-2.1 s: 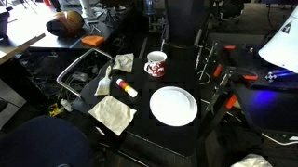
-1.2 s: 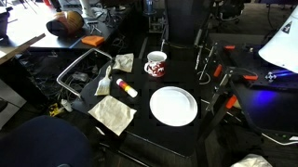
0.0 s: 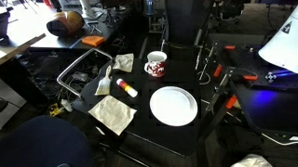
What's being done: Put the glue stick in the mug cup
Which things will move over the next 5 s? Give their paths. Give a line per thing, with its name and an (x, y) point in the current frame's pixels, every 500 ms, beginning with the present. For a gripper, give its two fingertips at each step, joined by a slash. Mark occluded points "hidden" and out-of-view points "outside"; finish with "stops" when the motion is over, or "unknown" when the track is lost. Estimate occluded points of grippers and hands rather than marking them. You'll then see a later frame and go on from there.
gripper: outside outside outside outside (147, 22)/(125, 33) (144, 49)/(123, 61) (146, 57)/(128, 69) (147, 58)/(128, 69) (146, 65)/(129, 77) (142, 74)/(126, 86) (140, 77)/(124, 88)

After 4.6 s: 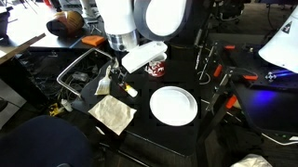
glue stick with white cap: (127, 88) (127, 88) (127, 88) (127, 88) (127, 87) (127, 86) (131, 75) (137, 60) (144, 45) (149, 37) (154, 28)
gripper: (141, 75)/(125, 87) (139, 77)/(123, 88) (137, 78)/(121, 87) (133, 76)/(117, 85) (126, 82)/(118, 86) (124, 82)/(119, 84) (130, 71)/(124, 74) (134, 55)/(128, 58) (140, 39)/(134, 42) (147, 27)/(141, 30) (152, 19)/(145, 23)

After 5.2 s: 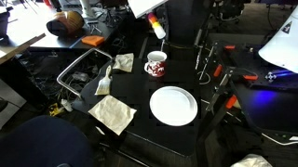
gripper: (154, 16)/(147, 20) (153, 13)/(146, 17) (156, 14)/(149, 18) (154, 17)/(147, 21) (157, 17)/(150, 21) (154, 14)/(147, 16) (150, 19)/(143, 20) (154, 23)/(147, 24) (157, 29)/(150, 29) (158, 32)/(151, 33) (158, 36)/(151, 36)

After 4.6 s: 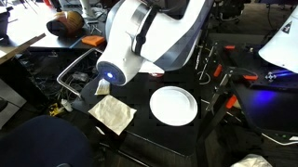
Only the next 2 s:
gripper: (157, 33)/(151, 33) (158, 37)/(151, 37) (159, 40)/(149, 41) (163, 41)/(146, 42) (164, 34)/(147, 35)

